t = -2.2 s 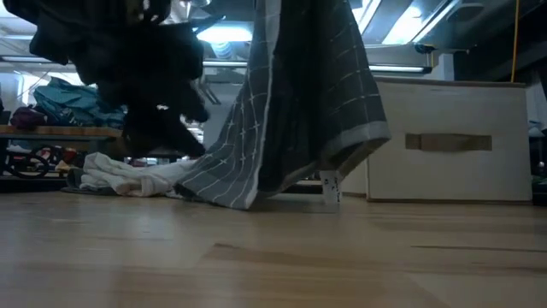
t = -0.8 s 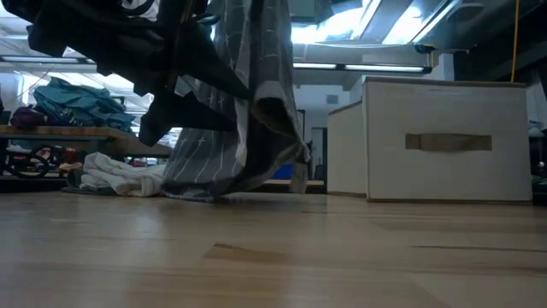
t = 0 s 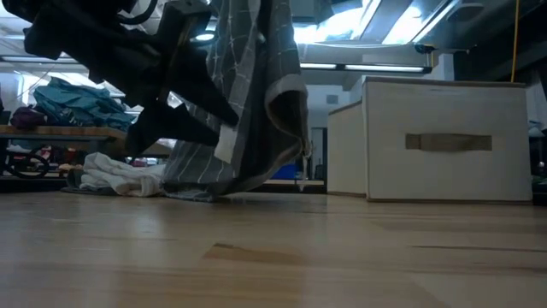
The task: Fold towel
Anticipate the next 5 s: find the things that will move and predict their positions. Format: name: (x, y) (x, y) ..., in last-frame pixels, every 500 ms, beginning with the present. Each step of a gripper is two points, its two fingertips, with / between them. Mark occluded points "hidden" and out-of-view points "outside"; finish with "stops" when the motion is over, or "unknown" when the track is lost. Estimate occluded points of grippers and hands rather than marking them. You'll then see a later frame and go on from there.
gray checked towel: (242, 98) (239, 97) (239, 97) (245, 92) (220, 90) (222, 88) (235, 85) (232, 87) (211, 95) (197, 108) (181, 126)
robot's left gripper: (223, 141)/(234, 121) (229, 136)/(240, 116) (230, 123)/(231, 121) outside outside outside outside outside outside outside outside

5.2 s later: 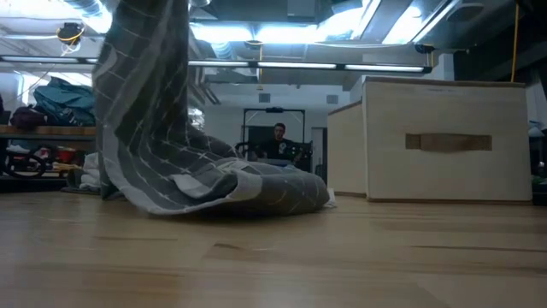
gray checked towel: (175, 133) (169, 134) (162, 135) (162, 135) (159, 135) (160, 134) (162, 133) stops

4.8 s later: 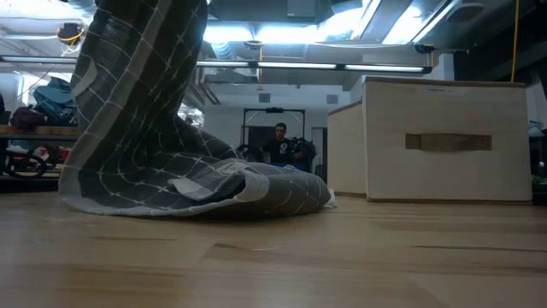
gray checked towel: (166, 131) (165, 131) (165, 131) (169, 131) (185, 130) (205, 130) (224, 128) (232, 124) (245, 124) (257, 124) (270, 118)
robot's left gripper: outside outside outside outside outside outside outside (202, 19)/(192, 4) (195, 95)/(187, 87) (157, 133)/(144, 124) (117, 132)/(117, 131)

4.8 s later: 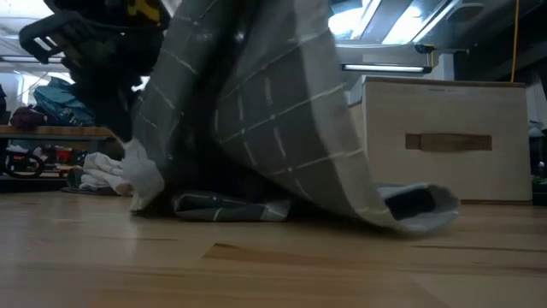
gray checked towel: (265, 124) (277, 109) (269, 98) (232, 86) (205, 81) (203, 84) (208, 88) (201, 91) (201, 96) (216, 107) (229, 117)
robot's left gripper: (131, 140)/(129, 139) (125, 38)/(125, 38) outside outside outside outside outside outside outside outside outside

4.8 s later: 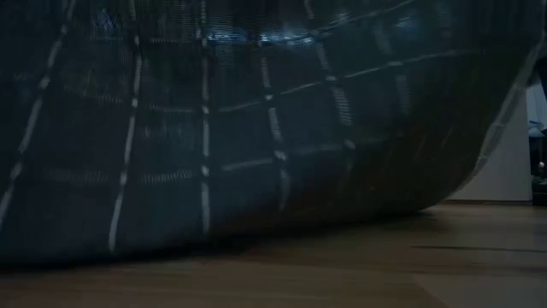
gray checked towel: (231, 115) (227, 120) (232, 130) (239, 143) (234, 154) (224, 156) (214, 158) (214, 155) (206, 150) (205, 150) (209, 152)
robot's left gripper: outside outside outside outside (116, 7)/(116, 7) (106, 33)/(106, 33) (61, 44)/(61, 44) (52, 14)/(52, 14) outside outside outside
robot's right gripper: outside outside outside outside (320, 26)/(321, 26) (313, 52)/(313, 52) (308, 80)/(308, 80) (331, 66)/(331, 66) (382, 76)/(382, 76) (410, 100)/(409, 100) (401, 108)/(401, 108)

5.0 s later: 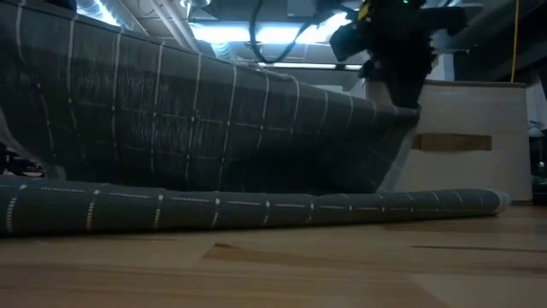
gray checked towel: (209, 152) (214, 172) (218, 191) (218, 188) (218, 188) (217, 188) (202, 188) (161, 188) (156, 188) stops
robot's left gripper: outside outside outside outside (106, 134)/(105, 134) (102, 164)/(102, 164) outside outside outside (91, 132)/(91, 132) (85, 161)/(85, 161)
robot's right gripper: (404, 111)/(403, 111) (443, 143)/(442, 143) (452, 166)/(448, 164) (458, 169)/(449, 161) (463, 151)/(459, 145) (427, 148)/(427, 151) (426, 148)/(427, 150) (414, 145)/(416, 149) (364, 143)/(364, 137) (350, 172)/(345, 155) (351, 182)/(346, 167)

